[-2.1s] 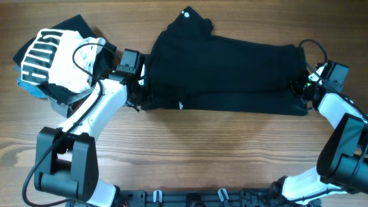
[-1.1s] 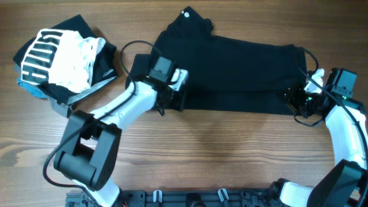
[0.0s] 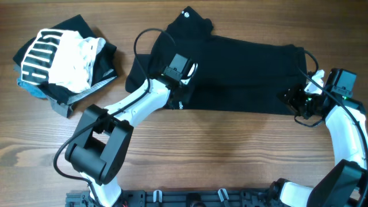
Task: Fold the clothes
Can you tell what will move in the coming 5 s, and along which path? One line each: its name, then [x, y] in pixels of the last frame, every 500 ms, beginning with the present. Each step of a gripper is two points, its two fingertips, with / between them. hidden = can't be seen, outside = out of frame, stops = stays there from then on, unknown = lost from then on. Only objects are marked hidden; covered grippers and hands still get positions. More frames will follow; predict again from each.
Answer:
black shirt: [219, 73] [219, 72] [220, 72] [220, 72] [220, 72] [220, 72] [220, 72] [220, 72] [214, 74] [209, 77] [205, 79]
robot's left gripper: [183, 88]/[183, 88] [174, 65]/[185, 69] [160, 86]/[164, 88] [154, 87]/[165, 88] [161, 82]/[161, 82] [152, 63]/[170, 64] [142, 93]/[157, 93] [143, 104]/[143, 104] [121, 103]/[121, 103] [120, 96]/[120, 96] [120, 96]/[120, 96]
robot's right gripper: [277, 94]/[282, 98] [277, 94]/[282, 99] [277, 94]/[284, 100] [277, 94]/[284, 100] [277, 95]/[284, 101] [277, 95]/[284, 102] [279, 99]/[287, 106] [283, 101]/[294, 110] [286, 106]/[297, 116] [273, 112]/[283, 120] [274, 113]/[281, 119]

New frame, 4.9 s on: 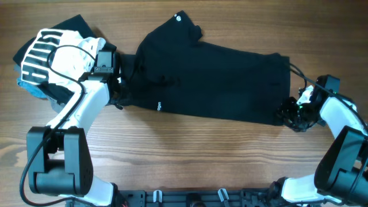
black shirt: [204, 79] [207, 81] [209, 84] [210, 85] [210, 85] [210, 85] [213, 89] [214, 92] stops
robot's left gripper: [120, 96]/[120, 96] [120, 96]/[120, 96] [111, 94]/[123, 91] [114, 102]/[129, 99] [124, 108]/[137, 105] [132, 109]/[132, 109] [131, 120]/[131, 120] [133, 133]/[142, 129] [138, 59]/[151, 58] [164, 36]/[180, 38] [176, 38]/[193, 44]
robot's right gripper: [273, 112]/[283, 120] [284, 127]/[284, 128] [287, 127]/[291, 131] [289, 110]/[300, 121] [280, 115]/[293, 128] [275, 117]/[287, 130] [290, 126]/[290, 127] [298, 112]/[309, 128] [305, 77]/[318, 89] [296, 75]/[309, 87] [294, 78]/[307, 90]

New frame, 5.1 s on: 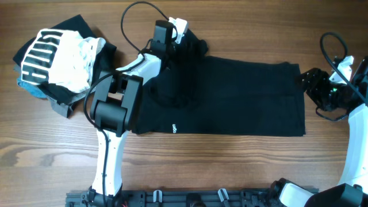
robot's left gripper: [179, 38]/[193, 44] [183, 39]/[184, 40] [175, 28]/[191, 34] [181, 39]/[181, 39] [178, 30]/[178, 30] [169, 40]/[181, 44] [166, 42]/[182, 47] [167, 39]/[183, 45] [169, 27]/[187, 34] [176, 40]/[185, 44] [179, 42]/[179, 42]
robot's right gripper: [294, 79]/[307, 90] [297, 78]/[311, 89] [295, 81]/[309, 93] [294, 83]/[308, 95] [309, 60]/[322, 67] [291, 59]/[307, 67] [290, 57]/[306, 64] [290, 64]/[290, 64] [307, 55]/[307, 55] [304, 60]/[304, 60] [302, 65]/[302, 65]

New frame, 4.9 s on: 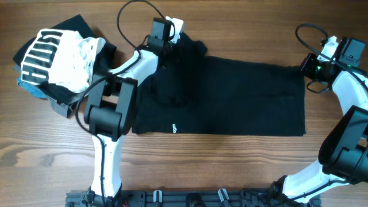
black shirt: [214, 94] [214, 98] [212, 108] [212, 110] [212, 110] [211, 110] [210, 109] [209, 109] [209, 109] [225, 107] [211, 107]
robot's left gripper: [180, 43]/[180, 43] [171, 57]/[171, 57] [160, 88]/[160, 88] [155, 103]/[156, 103] [152, 113]/[156, 114] [151, 112]/[157, 114] [155, 109]/[155, 109] [135, 109]/[137, 108] [134, 107]/[136, 107] [125, 85]/[130, 84] [122, 81]/[128, 81]
robot's right gripper: [302, 64]/[302, 65] [303, 73]/[303, 74] [314, 95]/[314, 95] [314, 103]/[314, 103] [316, 110]/[319, 112] [304, 94]/[318, 106] [301, 90]/[319, 106] [287, 102]/[305, 115] [286, 110]/[287, 110] [315, 102]/[315, 102] [270, 86]/[271, 86]

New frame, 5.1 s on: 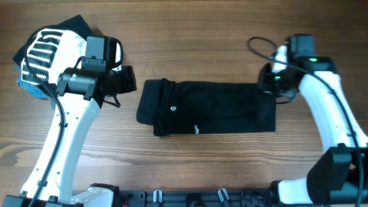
black shirt: [206, 108] [201, 108] [200, 108] [200, 108] [200, 108] [200, 108] [201, 108] [208, 108] [207, 111] [194, 117] [193, 115]
robot's left gripper: [122, 81]/[128, 81] [122, 81]/[129, 80] [119, 82]/[132, 80] [120, 84]/[131, 83] [119, 84]/[133, 83] [123, 93]/[146, 90] [146, 108]/[168, 107] [164, 108]/[177, 107] [180, 118]/[180, 118] [147, 116]/[147, 116] [173, 104]/[177, 105]
robot's right gripper: [259, 88]/[260, 88] [227, 93]/[228, 93] [223, 92]/[230, 93] [233, 107]/[233, 107] [200, 121]/[201, 121] [222, 94]/[223, 94] [219, 100]/[219, 100] [219, 100]/[219, 100] [219, 100]/[219, 100] [227, 100]/[228, 100] [231, 97]/[232, 97]

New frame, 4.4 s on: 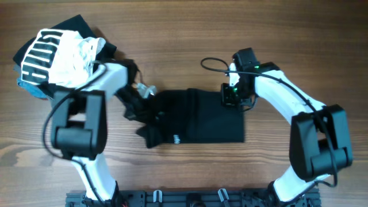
black shirt: [194, 117] [193, 115] [192, 113] [190, 110] [190, 111] [193, 112] [194, 111] [195, 110] [195, 110] [195, 111] [190, 108]
robot's left gripper: [154, 123]/[154, 123] [165, 102]/[166, 102] [182, 114]/[194, 120] [178, 93]/[180, 93] [191, 97]/[192, 97] [202, 117]/[202, 117] [161, 91]/[163, 91] [162, 105]/[164, 105] [162, 106]/[170, 106] [176, 122]/[176, 122] [162, 107]/[162, 107]
robot's right gripper: [223, 102]/[224, 102] [231, 96]/[232, 97] [231, 97]/[232, 97] [230, 97]/[232, 97] [245, 92]/[246, 93] [244, 86]/[248, 87] [203, 92]/[204, 91] [225, 104]/[228, 104] [210, 101]/[212, 100] [212, 115]/[213, 115] [211, 99]/[213, 98]

